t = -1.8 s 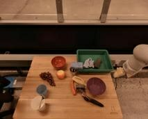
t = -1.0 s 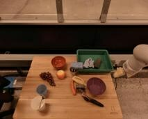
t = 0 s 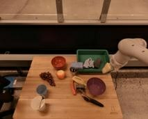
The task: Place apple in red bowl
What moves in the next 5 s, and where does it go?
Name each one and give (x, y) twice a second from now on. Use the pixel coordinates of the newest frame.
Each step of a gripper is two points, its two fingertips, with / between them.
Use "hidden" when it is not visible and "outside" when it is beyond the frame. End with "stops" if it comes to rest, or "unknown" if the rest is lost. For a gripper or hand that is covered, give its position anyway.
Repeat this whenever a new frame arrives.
robot's right gripper: (104, 72)/(116, 69) (88, 68)/(99, 63) (78, 69)/(88, 61) (78, 69)/(87, 61) (67, 68)/(76, 60) (54, 71)/(61, 61) (53, 72)/(60, 62) (55, 74)/(62, 66) (55, 77)/(62, 69) (57, 75)/(63, 67) (60, 76)/(67, 68)

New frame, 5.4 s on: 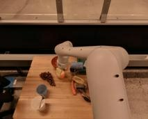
red-yellow apple: (61, 74) (61, 75) (59, 76) (59, 77) (60, 74) (62, 68) (59, 60) (58, 56) (58, 59) (58, 61) (59, 61)
robot's right gripper: (59, 76)/(66, 68) (57, 78)/(64, 70) (57, 78)/(61, 73) (59, 77)/(60, 76) (60, 74)/(62, 73) (61, 67)/(63, 66) (58, 60)/(60, 58) (56, 56)/(58, 54) (57, 61)/(61, 55) (55, 63)/(61, 56) (55, 63)/(61, 55)

